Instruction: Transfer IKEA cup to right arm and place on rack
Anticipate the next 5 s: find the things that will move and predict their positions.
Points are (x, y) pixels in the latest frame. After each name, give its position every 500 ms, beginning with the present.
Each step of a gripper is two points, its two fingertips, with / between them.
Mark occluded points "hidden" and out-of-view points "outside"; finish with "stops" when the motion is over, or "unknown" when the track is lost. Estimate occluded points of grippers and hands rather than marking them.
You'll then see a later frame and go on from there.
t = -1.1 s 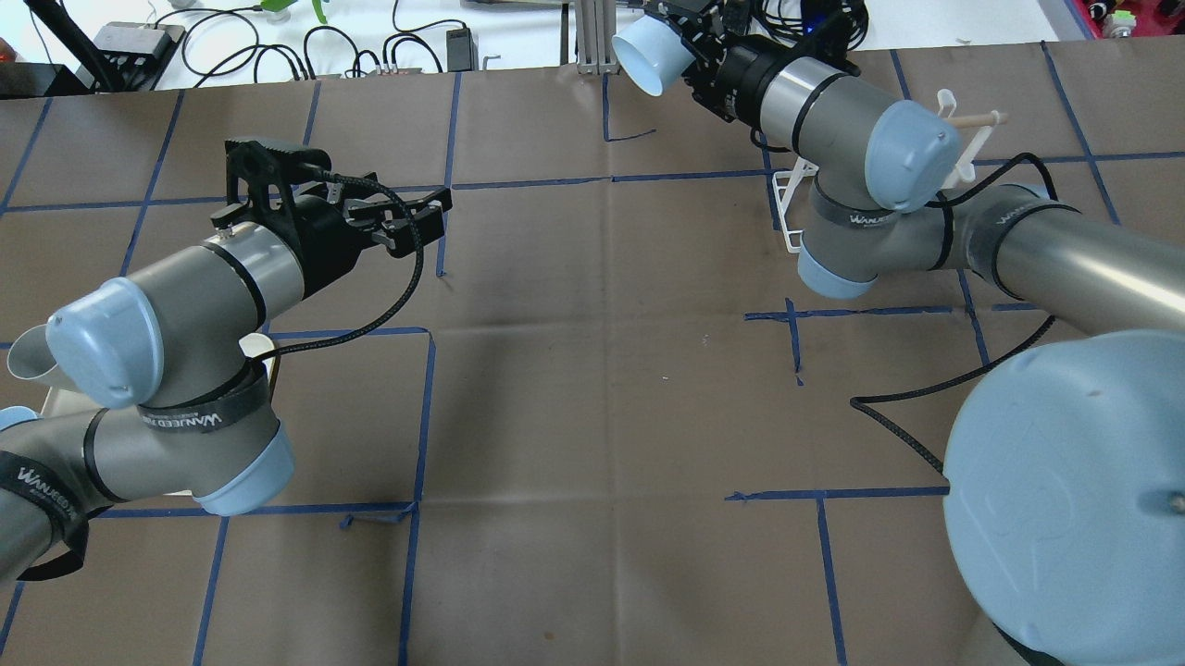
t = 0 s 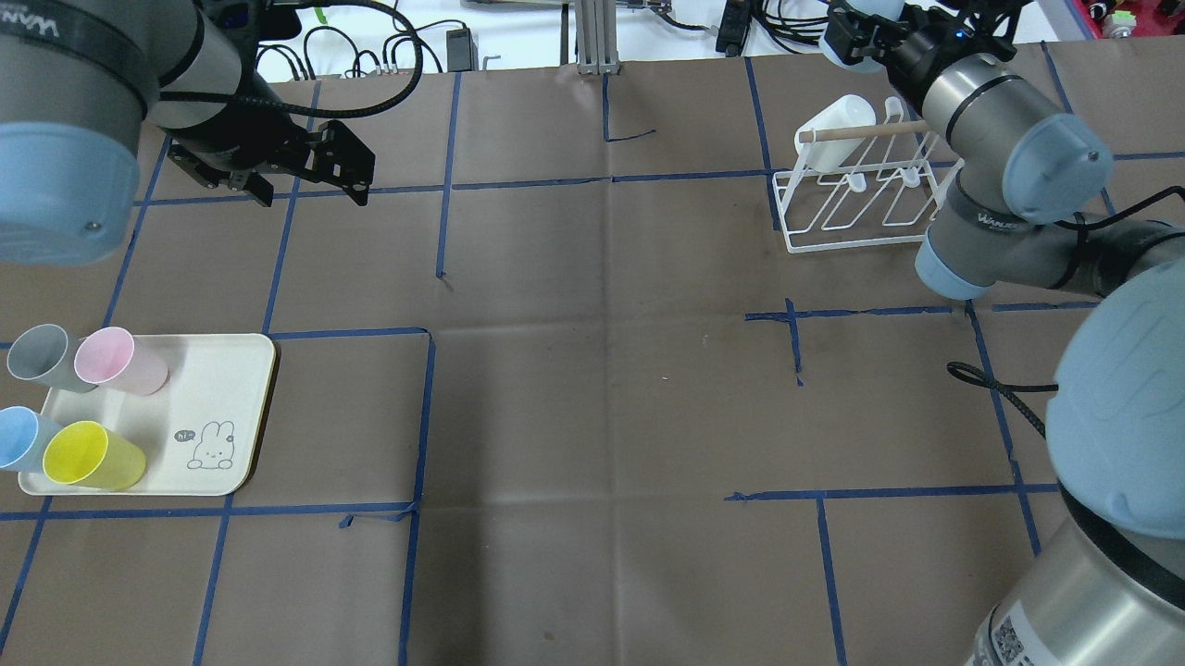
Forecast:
light blue cup: (857, 31) (906, 39) (955, 46) (964, 51) (957, 56) (950, 67) (940, 90) (930, 113) (926, 122) stops
robot's left gripper: (274, 198)/(361, 196) (272, 205)/(364, 200) (281, 226)/(372, 220) (279, 222)/(372, 219) stops
robot's right gripper: (836, 3)/(885, 1) (909, 27)/(959, 17) (934, 48)/(983, 36) (940, 39)/(989, 26) (929, 51)/(975, 40) (922, 62)/(966, 50) (918, 64)/(969, 50) (921, 58)/(982, 43) (933, 50)/(991, 48) (949, 52)/(1016, 53) (925, 93)/(1001, 96)

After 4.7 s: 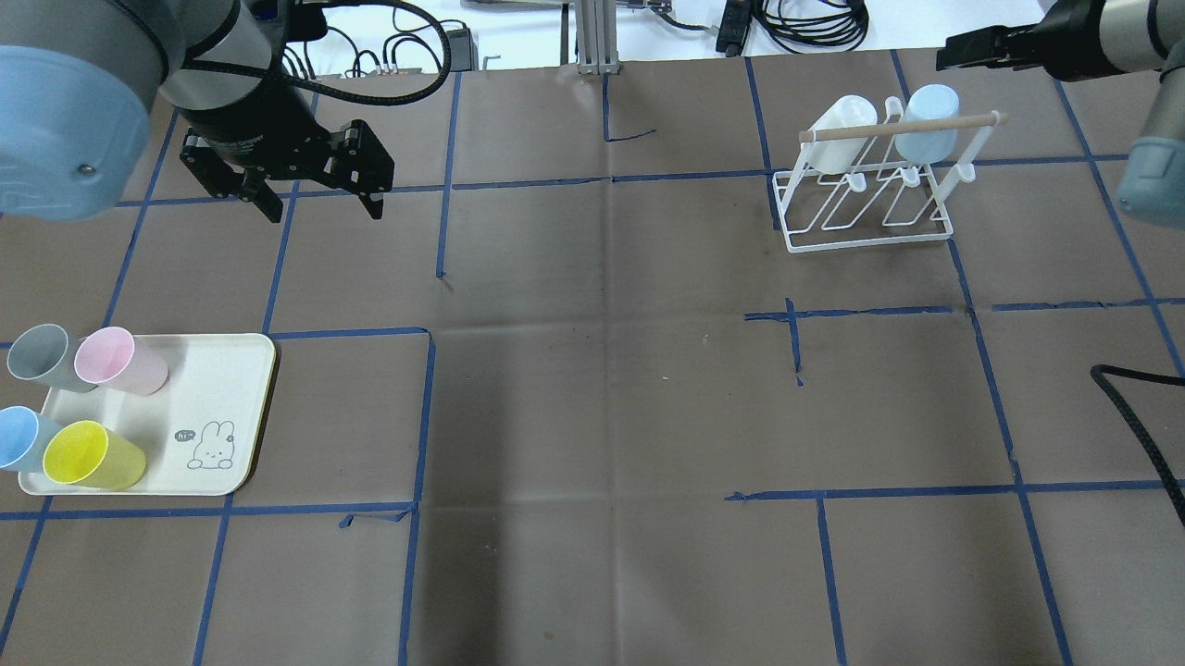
robot's right gripper: (940, 62)/(1011, 63) (919, 112)/(997, 118) (893, 196)/(976, 204) (826, 247)/(920, 242) (791, 250)/(886, 242) (786, 262)/(880, 249) (785, 259)/(879, 246) (785, 259)/(879, 245) (792, 250)/(887, 236) stops

